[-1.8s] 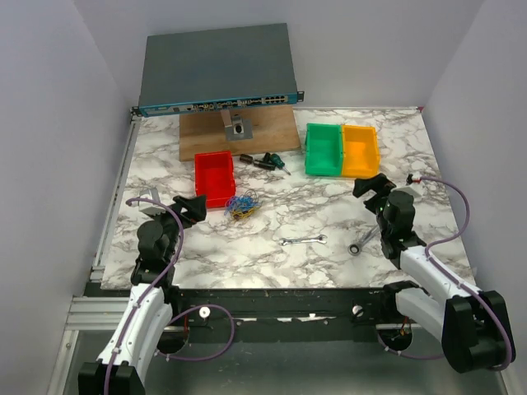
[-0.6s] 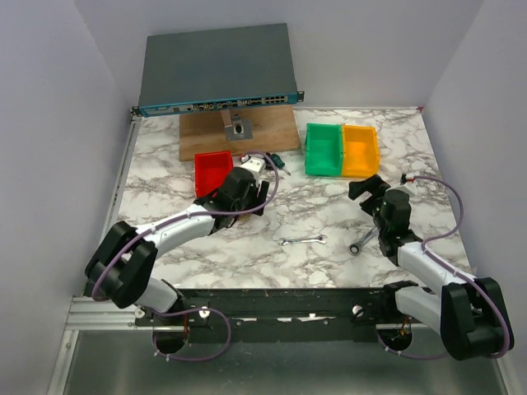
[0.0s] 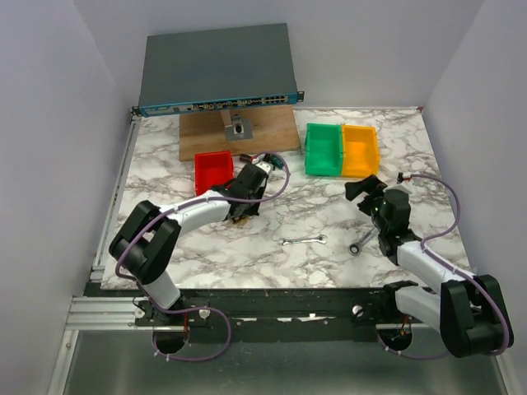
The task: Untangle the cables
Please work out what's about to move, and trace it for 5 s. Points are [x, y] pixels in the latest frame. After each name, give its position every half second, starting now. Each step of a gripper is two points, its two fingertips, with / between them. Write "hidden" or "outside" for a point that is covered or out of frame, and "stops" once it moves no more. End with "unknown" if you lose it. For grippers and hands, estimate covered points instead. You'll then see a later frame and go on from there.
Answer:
tangled cable bundle: [240, 209] [261, 206] [279, 202] [276, 197] [271, 197] [270, 202] [277, 206] [319, 204] [339, 201] [321, 200] [323, 199]
thin blue cable: hidden hidden [277, 202] [273, 198] [268, 197] [266, 202] [275, 205] [290, 201] [294, 200] [290, 209] [292, 212]
thin yellow cable: [241, 215] [264, 211] [283, 207] [282, 200] [282, 196] [282, 198] [281, 207] [320, 202] [342, 196] [327, 195] [328, 195]
thin blue cable: hidden hidden [275, 205] [283, 197] [285, 199] [282, 215] [288, 220] [317, 215] [332, 213] [320, 216] [321, 216]
robot's left gripper: [254, 207]/[254, 207] [284, 194]/[284, 194] [286, 194]/[286, 194] [284, 193]/[284, 193] [253, 183]/[254, 183] [267, 191]/[268, 191] [281, 194]/[281, 194] [275, 191]/[275, 191] [251, 183]/[252, 183] [276, 188]/[288, 194] [296, 201]/[306, 207]
robot's right gripper: [348, 183]/[366, 196] [331, 184]/[347, 189] [290, 203]/[299, 198] [296, 197]/[296, 197] [364, 192]/[365, 192] [302, 199]/[320, 196] [282, 210]/[292, 203] [323, 185]/[323, 185] [364, 194]/[364, 194] [334, 187]/[334, 187] [342, 186]/[342, 186]

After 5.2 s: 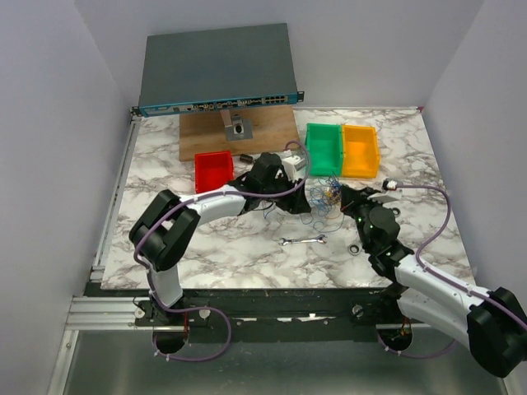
tangled cable bundle: [326, 198] [326, 198] [331, 199] [344, 201] [365, 207] [362, 205] [359, 204] [355, 203] [354, 202] [349, 204] [293, 209]
thin blue cable: [293, 212] [293, 212] [291, 212] [281, 212] [257, 200] [239, 190] [227, 184] [216, 178] [211, 180] [210, 181] hidden
thin yellow cable: [331, 195] [331, 195] [335, 196] [348, 197] [375, 202] hidden hidden [357, 201] [357, 200] [352, 203] [300, 206]
thin blue cable: [324, 216] [324, 216] [328, 217] [337, 218] [349, 221] [347, 219] [345, 217] [343, 215] [343, 214] [340, 216] [297, 226]
robot's left gripper: [302, 204]/[310, 209] [302, 205]/[311, 210] [311, 200]/[318, 203] [293, 203]/[294, 203] [259, 186]/[260, 186] [234, 157]/[235, 157] [206, 134]/[206, 134] [213, 161]/[214, 161] [201, 178]/[202, 177] [192, 171]/[208, 164] [230, 194]/[249, 194]
robot's right gripper: [344, 186]/[344, 186] [345, 188]/[345, 188] [347, 187]/[347, 188] [369, 197]/[369, 197] [381, 205]/[381, 205] [376, 201]/[376, 201] [372, 197]/[372, 197] [371, 196]/[371, 196] [370, 196]/[370, 196] [365, 198]/[365, 198] [308, 197]/[311, 196]

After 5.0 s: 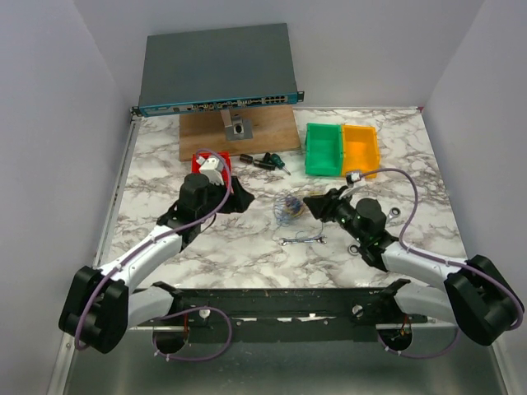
tangled cable bundle: [289, 209] [264, 222] [264, 223] [264, 223] [264, 223] [268, 222] [275, 220] [282, 218] [289, 219] [279, 215] [244, 201]
thin yellow cable: [296, 207] [270, 211] [271, 212] [271, 211] [280, 203] [299, 198] [321, 201] [343, 204] [346, 204] [363, 193] [392, 175]
thin blue cable: [293, 226] [283, 242] [278, 243] [276, 243] [276, 243] [273, 242] [268, 240] [263, 239] [267, 236] [262, 236] [245, 235]
robot's left gripper: [233, 194]/[252, 195] [252, 195]/[268, 199] [257, 199]/[272, 201] [258, 201]/[272, 203] [257, 202]/[272, 206] [275, 213]/[276, 213] [250, 201]/[250, 201] [231, 194]/[236, 194] [266, 199]/[287, 207] [288, 215]/[288, 215] [239, 198]/[240, 198]
robot's right gripper: [305, 197]/[310, 196] [293, 200]/[305, 196] [283, 201]/[295, 199] [270, 203]/[283, 201] [289, 202]/[289, 202] [319, 189]/[319, 189] [368, 195]/[368, 196] [379, 199]/[379, 200] [369, 200]/[369, 200] [369, 198]/[369, 199] [416, 186]/[416, 186]

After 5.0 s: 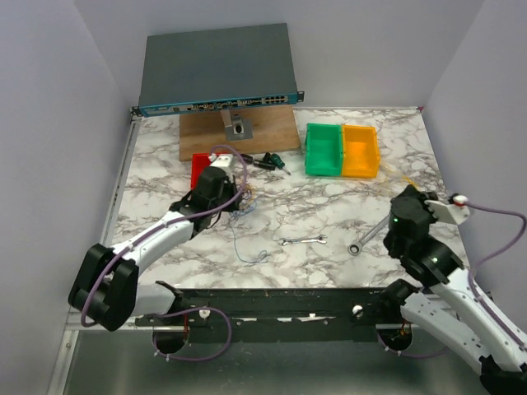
tangled cable bundle: [244, 202] [247, 199] [250, 199] [253, 201] [255, 202] [255, 202] [257, 202] [260, 202] [264, 202] [269, 203] [277, 207]
thin yellow cable: [395, 175] [349, 164] [323, 156] [326, 145] [328, 142] [323, 150] [322, 155] stops
thin blue cable: [245, 235] [245, 232] [245, 231] [246, 232] [246, 232] [246, 232] [247, 232] [249, 232] [250, 231] [253, 232] [258, 234]
robot's left gripper: [242, 198]/[242, 198] [243, 196]/[244, 196] [245, 195]/[246, 195] [250, 199]/[251, 199] [251, 199]/[252, 199] [251, 199]/[252, 199] [252, 198]/[252, 198] [260, 201]/[261, 201] [265, 199]/[265, 200] [267, 198]/[268, 198] [267, 197]/[278, 205]
robot's right gripper: [413, 187]/[413, 187] [387, 155]/[388, 155] [339, 144]/[340, 144] [346, 126]/[346, 126] [348, 109]/[348, 109] [336, 135]/[336, 135] [320, 156]/[326, 158] [304, 168]/[319, 169] [281, 207]/[290, 200] [276, 211]/[287, 198] [280, 205]/[281, 205]

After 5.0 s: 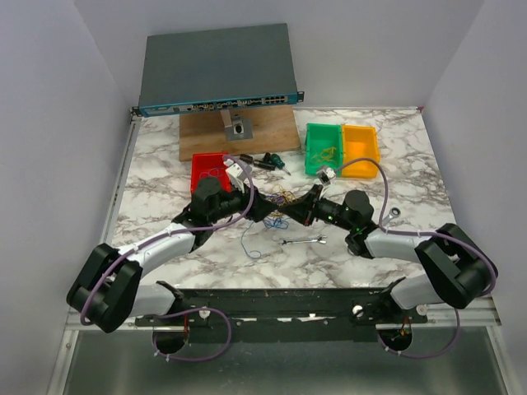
tangled cable bundle: [278, 207] [296, 202] [315, 196] [339, 194] [352, 197] [339, 207] [340, 212] [341, 214] [340, 209] [331, 195] [321, 187]
thin blue cable: [258, 234] [264, 226] [270, 218] [272, 206] [264, 202] [259, 207] [274, 210] [284, 223] stops
robot's left gripper: [267, 197]/[278, 205] [256, 194]/[274, 200] [266, 205]/[278, 208] [249, 200]/[249, 200] [213, 194]/[214, 194] [204, 193]/[205, 193] [235, 193]/[235, 193] [269, 196]/[275, 198] [270, 201]/[281, 207] [275, 202]/[287, 211] [279, 202]/[290, 215]
robot's right gripper: [280, 206]/[280, 205] [298, 191]/[298, 190] [300, 190]/[300, 190] [343, 190]/[344, 190] [365, 197]/[367, 199] [358, 188]/[375, 204] [319, 185]/[340, 189] [330, 185]/[354, 195] [342, 194]/[344, 195] [329, 177]/[330, 177] [319, 162]/[320, 162]

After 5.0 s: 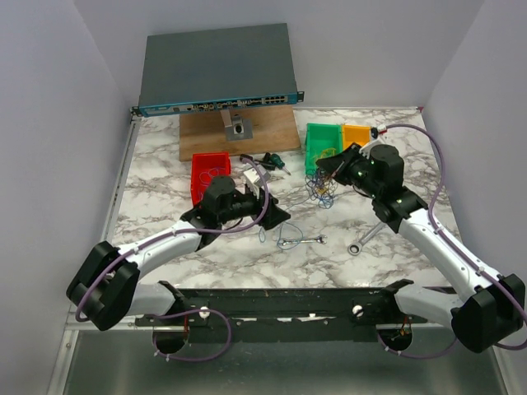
tangled cable bundle: [321, 187] [326, 189] [332, 191] [334, 198] [335, 207] [336, 217] [336, 217] [336, 217] [340, 211] stops
thin blue cable: [284, 227] [279, 225] [274, 223] [267, 222] [261, 222] [254, 222] stops
robot's left gripper: [279, 202]/[290, 215] [292, 202]/[304, 216] [285, 206]/[285, 206] [235, 193]/[235, 193] [243, 192]/[250, 193] [236, 195]/[257, 198] [222, 231]/[246, 224] [226, 248]/[246, 233] [240, 241]/[259, 225] [245, 228]/[265, 211] [250, 217]/[263, 206]
robot's right gripper: [319, 162]/[319, 162] [313, 166]/[313, 166] [330, 162]/[331, 162] [374, 182]/[374, 183] [314, 184]/[339, 187] [295, 193]/[318, 190] [290, 200]/[310, 199] [285, 211]/[293, 210] [275, 213]/[275, 213] [269, 217]/[269, 217] [268, 218]/[268, 218]

